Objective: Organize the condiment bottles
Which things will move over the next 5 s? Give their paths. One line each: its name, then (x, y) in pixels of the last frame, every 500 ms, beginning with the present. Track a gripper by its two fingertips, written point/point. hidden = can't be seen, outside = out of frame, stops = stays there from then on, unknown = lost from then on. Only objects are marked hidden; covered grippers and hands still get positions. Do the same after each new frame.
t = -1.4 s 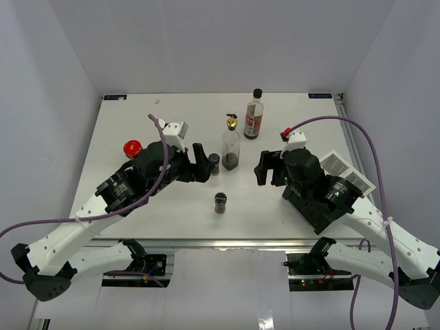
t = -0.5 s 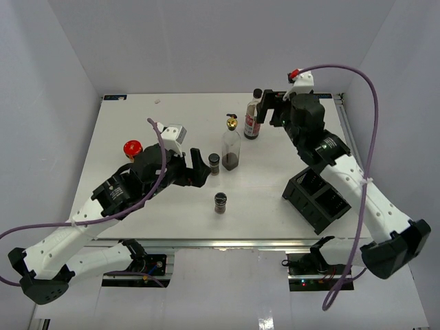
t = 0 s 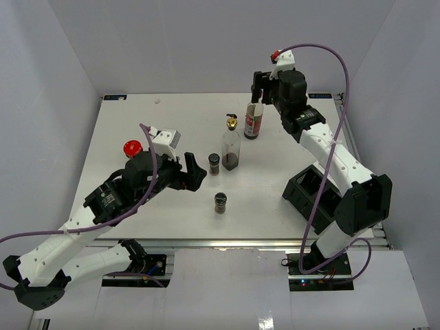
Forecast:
red-labelled sauce bottle: (254, 116) (254, 116) (254, 116) (254, 116) (270, 115) (303, 113) (347, 131) (357, 146) (361, 156) (360, 159) (360, 161)
robot's left gripper: (183, 166)/(206, 171) (184, 166)/(207, 172) (184, 167)/(207, 174) (185, 170)/(208, 176) (184, 169)/(207, 175) (187, 170)/(210, 176) (189, 171)/(211, 177) (190, 172)/(212, 178) (193, 173)/(214, 180) (196, 171)/(218, 177) (199, 168)/(221, 175)
robot's right gripper: (252, 87)/(273, 84) (250, 91)/(268, 86) (246, 99)/(261, 95) (252, 95)/(260, 93) (267, 95)/(275, 93) (310, 82)/(320, 81) (353, 99)/(365, 100) (364, 119)/(376, 121) (374, 132)/(386, 136) stops

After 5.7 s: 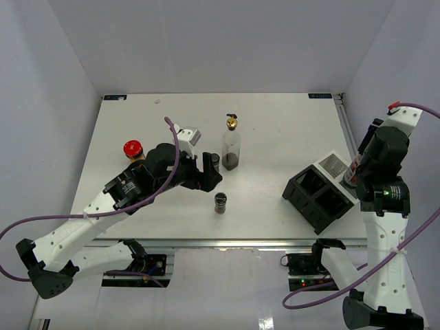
red-labelled sauce bottle: (361, 164) (360, 168) (359, 173) (358, 179) (359, 179) (360, 179) hidden (360, 179) stops
robot's left gripper: (200, 171)/(221, 177) (201, 171)/(222, 177) (203, 171)/(224, 177) (203, 171)/(224, 177) (202, 171)/(224, 177) (194, 156)/(217, 160) (182, 155)/(205, 157) (176, 155)/(199, 158) (169, 155)/(192, 157) stops
robot's right gripper: (377, 136)/(388, 140) (374, 142)/(386, 145) (369, 151)/(379, 155) (367, 162)/(377, 167) (368, 157)/(384, 166) (342, 114)/(369, 117) (260, 135)/(278, 123) (227, 139)/(243, 125) (221, 132)/(238, 119) (220, 125)/(228, 120) (223, 124)/(230, 120)

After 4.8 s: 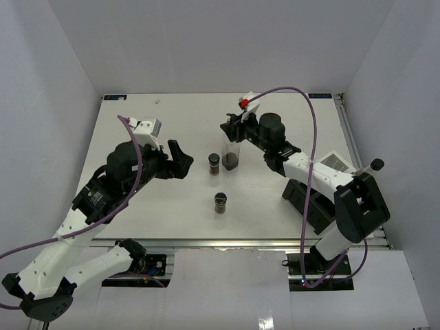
glass bottle with gold spout: (231, 145) (241, 139) (266, 128) (310, 126) (334, 138) (340, 144) (340, 150) (340, 155) stops
robot's left gripper: (169, 155)/(192, 158) (169, 155)/(192, 158) (171, 155)/(194, 158) (172, 156)/(195, 158) (171, 155)/(194, 157) (171, 155)/(194, 157) (172, 154)/(194, 157) (172, 155)/(195, 158) (173, 155)/(196, 157) (174, 154)/(197, 157) (177, 162)/(200, 164)
robot's right gripper: (222, 124)/(229, 120) (231, 118)/(238, 112) (249, 108)/(259, 103) (315, 89)/(328, 88) (349, 102)/(362, 104) (354, 110)/(366, 113) (355, 116)/(366, 120) (356, 127)/(366, 133) (348, 134)/(360, 140) (343, 117)/(370, 128) (285, 113)/(311, 110)

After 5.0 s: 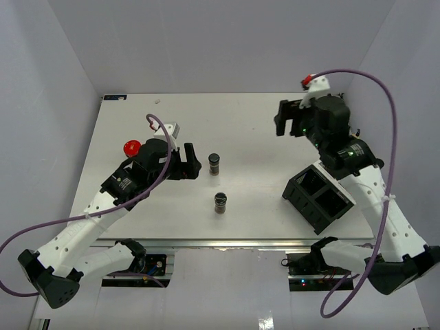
small black-capped spice jar: (214, 164) (214, 164) (214, 164) (215, 164) (215, 163) (215, 163) (215, 163) (229, 155) (285, 142) (310, 171) (315, 178)
robot's right gripper: (276, 117)/(301, 113) (217, 156)/(232, 147) (200, 162)/(212, 154) (200, 160)/(211, 152) (202, 159)/(216, 150) (207, 158)/(220, 149) (209, 161)/(220, 154) (220, 156)/(228, 151) (299, 140)/(312, 138) (312, 173)/(325, 172) (311, 172)/(323, 172)

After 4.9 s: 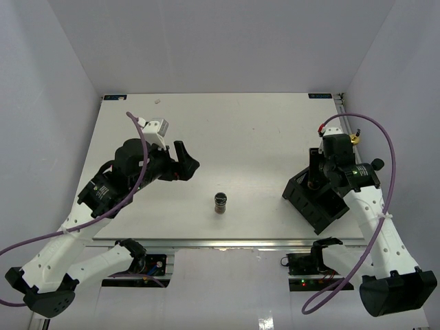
small black-capped spice jar: (220, 203) (220, 203) (220, 203) (220, 203) (220, 203) (220, 203) (220, 203) (220, 203) (220, 203) (221, 202) (232, 196)
robot's left gripper: (176, 161)/(198, 163) (179, 161)/(201, 164) (180, 161)/(202, 164) (180, 162)/(202, 164) (179, 162)/(201, 164) (180, 159)/(202, 161) (173, 154)/(196, 155) (165, 154)/(188, 154) (162, 155)/(186, 156) stops
robot's right gripper: (312, 173)/(324, 173) (307, 169)/(319, 169) (305, 172)/(317, 173) (305, 171)/(317, 171) (305, 170)/(319, 170) (284, 156)/(299, 153) (221, 197)/(233, 184) (212, 200)/(225, 186) (212, 205)/(224, 192) (214, 203)/(224, 193) (224, 198)/(232, 191)

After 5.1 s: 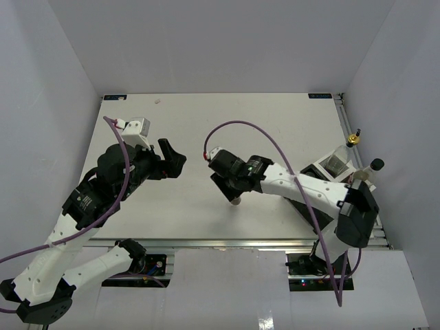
small black-capped spice jar: (234, 195) (296, 152) (314, 169) (314, 174) (311, 178) stops
robot's right gripper: (228, 194)/(237, 186) (296, 150)/(309, 147) (312, 163)/(324, 161) (311, 171)/(324, 169) (307, 174)/(319, 172) (306, 174)/(319, 172) (306, 173)/(318, 172) (306, 173)/(318, 172) (307, 175)/(319, 174) (306, 174)/(319, 173) (305, 179)/(319, 178)

